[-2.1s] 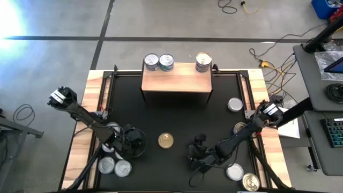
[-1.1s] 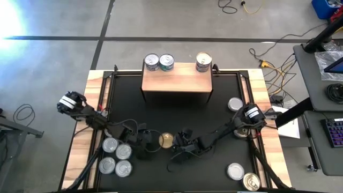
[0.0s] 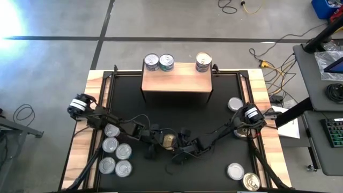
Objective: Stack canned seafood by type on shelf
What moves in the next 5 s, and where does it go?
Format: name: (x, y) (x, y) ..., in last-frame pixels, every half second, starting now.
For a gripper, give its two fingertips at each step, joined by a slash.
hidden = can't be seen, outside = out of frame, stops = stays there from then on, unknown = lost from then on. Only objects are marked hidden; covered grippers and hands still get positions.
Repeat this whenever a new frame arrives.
flat gold-lidded can: (169, 142) (170, 143) (171, 142) (171, 142) (171, 140) (171, 139) (171, 139) (171, 138) (171, 138) (172, 138) (171, 134)
left gripper: (169, 136)/(163, 150) (170, 135)/(165, 150) (171, 135)/(165, 150) (170, 134)/(165, 149) (169, 134)/(164, 148) (167, 133)/(162, 147) (164, 131)/(160, 146) (163, 130)/(158, 145) (167, 130)/(162, 145) (172, 131)/(166, 146) (170, 127)/(164, 142)
right gripper: (173, 135)/(173, 150) (174, 136)/(174, 150) (173, 135)/(172, 150) (172, 135)/(171, 149) (172, 133)/(171, 148) (171, 132)/(171, 146) (171, 132)/(171, 146) (171, 131)/(171, 146) (172, 131)/(172, 146) (172, 131)/(172, 146) (172, 127)/(172, 141)

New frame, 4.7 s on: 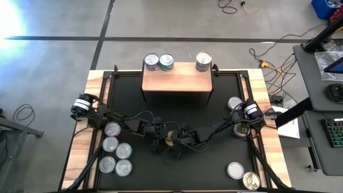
flat gold-lidded can: (172, 138) (170, 131) (168, 124) (167, 104) (167, 85) hidden hidden hidden (155, 87) stops
left gripper: (173, 131)/(167, 146) (168, 124)/(163, 139) (164, 117)/(159, 132) (151, 101)/(149, 113) (138, 86)/(138, 95) (135, 81)/(136, 89) (147, 69)/(146, 75) (156, 74)/(153, 80) (156, 78)/(150, 86) stops
right gripper: (173, 131)/(173, 146) (171, 124)/(171, 139) (170, 117)/(170, 131) (168, 97)/(167, 111) (167, 78)/(165, 92) (168, 76)/(165, 89) (167, 76)/(164, 89) (163, 77)/(160, 90) (158, 80)/(154, 93) stops

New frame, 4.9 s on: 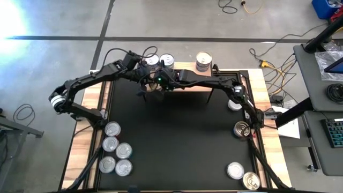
flat gold-lidded can: (155, 85) (157, 85) (155, 83) (155, 82) (152, 81) (151, 79) stops
silver-lidded can: (123, 168) (123, 168) (123, 168) (123, 168) (123, 168) (123, 168) (123, 168) (123, 168) (124, 168) (124, 168) (133, 165)
left gripper: (157, 79)/(148, 88) (158, 79)/(150, 88) (156, 77)/(149, 85) (153, 72)/(148, 78) (146, 72)/(143, 75) (139, 77)/(137, 79) (137, 94)/(135, 98) (139, 118)/(134, 125) (138, 139)/(130, 147) (133, 156)/(123, 164) (140, 160)/(128, 170)
right gripper: (158, 78)/(156, 92) (159, 78)/(158, 92) (156, 76)/(158, 90) (160, 77)/(160, 89) (158, 77)/(158, 89) (155, 76)/(155, 88) (162, 90)/(162, 103) (175, 114)/(174, 127) (187, 136)/(186, 148) (198, 153)/(196, 165) (200, 161)/(198, 172)

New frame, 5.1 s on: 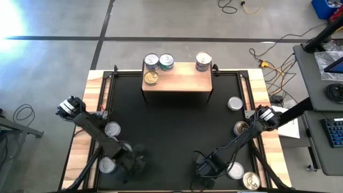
silver-lidded can: (136, 164) (147, 155) (154, 155) (159, 158) (160, 159) (154, 156) (152, 154) (154, 154) (157, 151) (160, 148) (160, 148)
left gripper: (143, 159)/(131, 169) (150, 148)/(140, 159) (155, 148)/(145, 159) (160, 151)/(150, 163) (161, 152)/(152, 165) (154, 149)/(145, 161) (151, 147)/(143, 160) (156, 147)/(148, 160) (160, 149)/(152, 162) stops
right gripper: (199, 161)/(197, 172) (192, 156)/(191, 169) (186, 155)/(186, 168) (180, 155)/(180, 168) (173, 156)/(172, 169) (164, 147)/(165, 160) (162, 143)/(162, 156) (163, 148)/(161, 161) (161, 147)/(160, 161) (162, 145)/(159, 157) (165, 145)/(157, 155)

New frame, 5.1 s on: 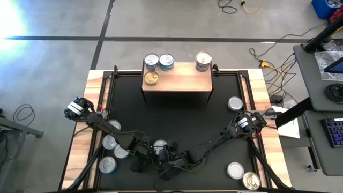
silver-lidded can: (160, 147) (161, 148) (161, 148) (160, 150) (159, 152) (158, 152) (158, 143) (148, 111) (148, 91) (149, 79) (150, 75)
left gripper: (159, 147)/(151, 161) (159, 144)/(152, 157) (159, 141)/(153, 153) (161, 143)/(153, 154) (163, 144)/(153, 155) (163, 144)/(152, 154) (154, 133)/(146, 143) (129, 117)/(123, 126) (127, 102)/(123, 112) (132, 87)/(129, 94) (142, 77)/(138, 84)
right gripper: (165, 145)/(156, 155) (166, 144)/(158, 155) (167, 144)/(160, 156) (165, 145)/(159, 158) (164, 146)/(158, 159) (162, 146)/(157, 159) (162, 137)/(158, 151) (152, 105)/(150, 119) (151, 84)/(149, 99) (152, 73)/(150, 87) (152, 70)/(150, 83)

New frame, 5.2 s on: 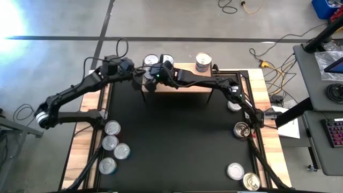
silver-lidded can: (150, 75) (150, 77) (150, 78) (150, 78) (150, 78) (149, 79) (149, 81) (149, 83) (149, 84) stops
right gripper: (152, 69)/(150, 83) (152, 71)/(150, 85) (152, 72)/(150, 86) (152, 72)/(150, 86) (153, 72)/(151, 86) (152, 73)/(151, 86) (154, 74)/(152, 87) (157, 74)/(156, 86) (158, 74)/(157, 85) (158, 77)/(156, 89) (157, 78)/(156, 91)

